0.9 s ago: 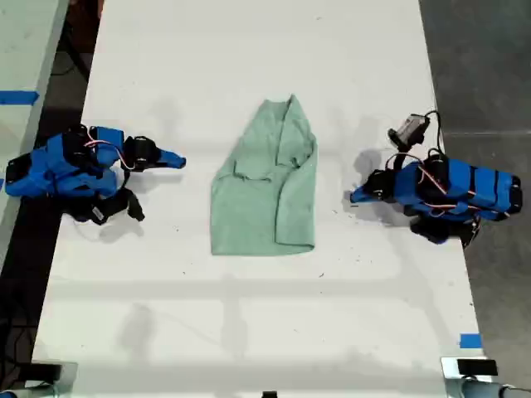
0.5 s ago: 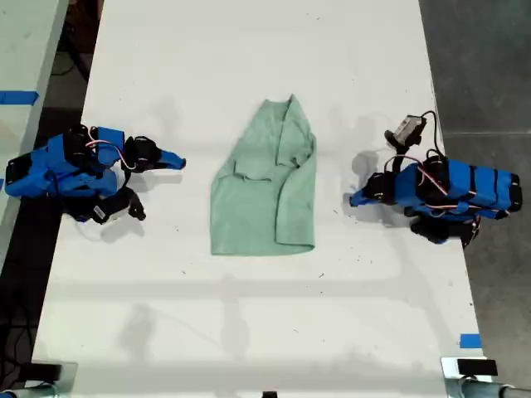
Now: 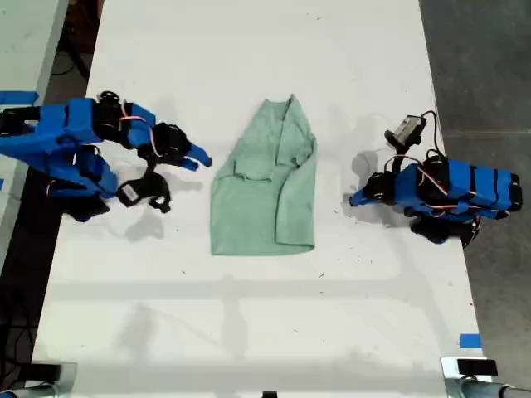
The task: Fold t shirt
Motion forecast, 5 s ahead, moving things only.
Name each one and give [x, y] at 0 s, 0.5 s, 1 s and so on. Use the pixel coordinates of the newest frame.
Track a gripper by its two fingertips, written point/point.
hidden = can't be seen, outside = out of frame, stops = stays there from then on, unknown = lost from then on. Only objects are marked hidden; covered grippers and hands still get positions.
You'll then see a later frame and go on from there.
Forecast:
robot's left gripper: [201, 169]/[206, 168] [212, 212]/[228, 210] [215, 217]/[217, 217] [221, 206]/[222, 206] [264, 202]/[264, 202] [267, 197]/[268, 197] [201, 136]/[201, 136] [182, 171]/[182, 171] stops

